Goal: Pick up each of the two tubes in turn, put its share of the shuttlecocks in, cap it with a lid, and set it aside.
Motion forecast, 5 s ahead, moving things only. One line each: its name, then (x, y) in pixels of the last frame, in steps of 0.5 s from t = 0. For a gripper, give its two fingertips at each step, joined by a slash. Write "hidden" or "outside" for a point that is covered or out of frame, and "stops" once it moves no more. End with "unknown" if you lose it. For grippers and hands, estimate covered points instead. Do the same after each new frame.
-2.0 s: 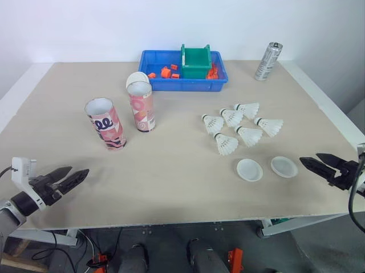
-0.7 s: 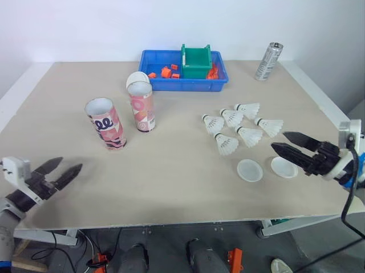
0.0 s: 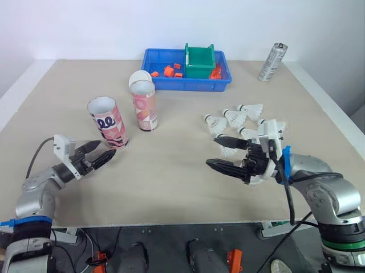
pink tube with dark lettering: (109, 123) (115, 121) (117, 120) (119, 120) (119, 120) (118, 121) (115, 122) (108, 146) (127, 163) (133, 163) (135, 163)
left gripper: (101, 141)/(116, 150) (112, 130)/(128, 139) (116, 127)/(134, 136) (119, 125)/(139, 133) (121, 124)/(140, 132) (121, 125)/(138, 133) (117, 126)/(135, 135) (111, 149)/(116, 168) (120, 166)/(122, 187) (127, 167)/(129, 187) (128, 167)/(130, 187)
right gripper: (206, 162)/(213, 140) (200, 174)/(207, 151) (204, 163)/(214, 141) (206, 154)/(216, 133) (206, 155)/(216, 134) (206, 155)/(216, 134) (206, 155)/(216, 135) (210, 177)/(221, 155) (211, 152)/(234, 139) (214, 159)/(236, 148) (215, 149)/(230, 144)

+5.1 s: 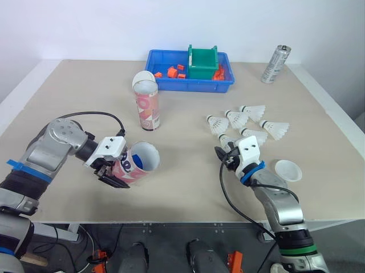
pink tube with dark lettering: (135, 163) (136, 162) (137, 160) (139, 158) (140, 159) (140, 159) (140, 159) (142, 160) (144, 160) (147, 159) (148, 158)
white shuttlecock: (230, 144) (207, 138) (184, 131) (160, 147) (145, 156) (145, 156) (145, 156) (147, 156) (149, 157) (152, 155) hidden
white shuttlecock: (218, 125) (218, 125) (217, 125) (218, 125) (218, 125) (217, 125) (217, 125) (212, 119) (204, 116) (184, 124) (160, 148)
left gripper: (128, 167)/(130, 187) (129, 166)/(131, 186) (130, 165)/(132, 185) (132, 163)/(134, 183) (133, 163)/(134, 183) (132, 164)/(134, 184) (133, 164)/(135, 184) (134, 164)/(136, 184) (136, 164)/(138, 184) (139, 164)/(141, 184) (140, 164)/(142, 184)
right gripper: (215, 147)/(229, 143) (200, 146)/(213, 141) (185, 144)/(197, 139) (175, 157)/(180, 141) (185, 154)/(192, 134) (202, 140)/(217, 134) (203, 130)/(217, 128) (203, 125)/(214, 124) (200, 123)/(210, 121) (186, 138)/(195, 128) (170, 161)/(169, 139)

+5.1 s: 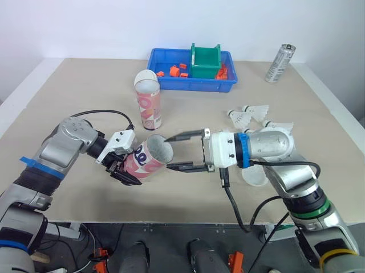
pink tube with dark lettering: (148, 158) (147, 160) (148, 162) (149, 161) (148, 160) (149, 160) (149, 159) (149, 159) (149, 159) (153, 158) (157, 161)
white shuttlecock: (257, 138) (256, 138) (256, 138) (254, 137) (251, 136) (203, 119) (184, 128) (172, 141) (162, 150) (161, 152) (166, 154)
left gripper: (140, 164)/(142, 184) (139, 166)/(141, 186) (140, 167)/(142, 187) (141, 167)/(143, 186) (141, 165)/(143, 185) (142, 165)/(143, 185) (142, 165)/(143, 185) (141, 165)/(143, 185) (142, 165)/(144, 185) (145, 164)/(147, 184) (150, 166)/(152, 186)
right gripper: (167, 166)/(164, 141) (211, 159)/(220, 139) (241, 150)/(259, 139) (246, 145)/(261, 139) (246, 142)/(254, 142) (205, 130)/(214, 127) (189, 141)/(198, 135) (180, 156)/(183, 144) (172, 163)/(172, 145) (173, 146)/(175, 130) (160, 162)/(159, 158)

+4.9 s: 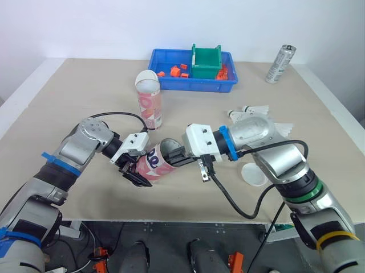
pink tube with dark lettering: (158, 161) (154, 160) (159, 161) (173, 162) (190, 162) (194, 161) (193, 160) stops
white shuttlecock: (166, 154) hidden (168, 155) (177, 154) (193, 154) (196, 153) (195, 152) (194, 149) stops
white plastic lid: (254, 174) (254, 174) (254, 174) (254, 174) (253, 173) (255, 173) (258, 163) (252, 167) (249, 163) (254, 165) (255, 165)
left gripper: (151, 166)/(152, 186) (148, 165)/(149, 185) (153, 168)/(155, 187) (171, 168)/(173, 189) (196, 167)/(198, 188) (200, 165)/(202, 185) (200, 164)/(202, 184) (199, 160)/(201, 180) stops
right gripper: (164, 162)/(163, 158) (147, 164)/(146, 161) (178, 146)/(177, 142) (216, 144)/(215, 135) (247, 160)/(247, 142) (253, 170)/(250, 153) (254, 160)/(253, 158) (246, 162)/(245, 158) (243, 157)/(242, 154) (251, 162)/(249, 158) (250, 166)/(246, 150)

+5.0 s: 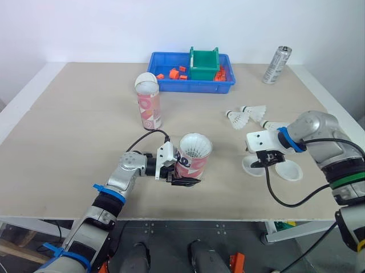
white plastic lid: (255, 165) (251, 165) (245, 152) (230, 142) (202, 137) (200, 138) (196, 143) (198, 143) (199, 142) (198, 144) (197, 145)
right gripper: (250, 166)/(246, 150) (245, 159)/(245, 155) (240, 143)/(240, 139) (225, 132)/(224, 128) (195, 128)/(193, 124) (190, 129)/(187, 125) (187, 133)/(185, 129) (189, 135)/(186, 132) stops

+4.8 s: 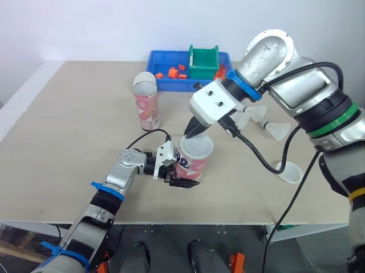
left gripper: (197, 163)/(200, 183) (197, 163)/(200, 183) (198, 163)/(200, 183) (198, 163)/(200, 184) (196, 163)/(198, 183) (196, 163)/(198, 183) (196, 163)/(198, 183) (196, 163)/(198, 183) (196, 163)/(198, 183) (196, 163)/(198, 184) (178, 162)/(179, 185)
right gripper: (187, 138)/(184, 135) (189, 136)/(186, 133) (194, 135)/(192, 131) (194, 139)/(191, 135) (192, 149)/(174, 128) (191, 134)/(182, 121) (190, 135)/(188, 131) (189, 144)/(186, 140) (199, 144)/(199, 134) (227, 154)/(232, 130) (216, 167)/(221, 143)

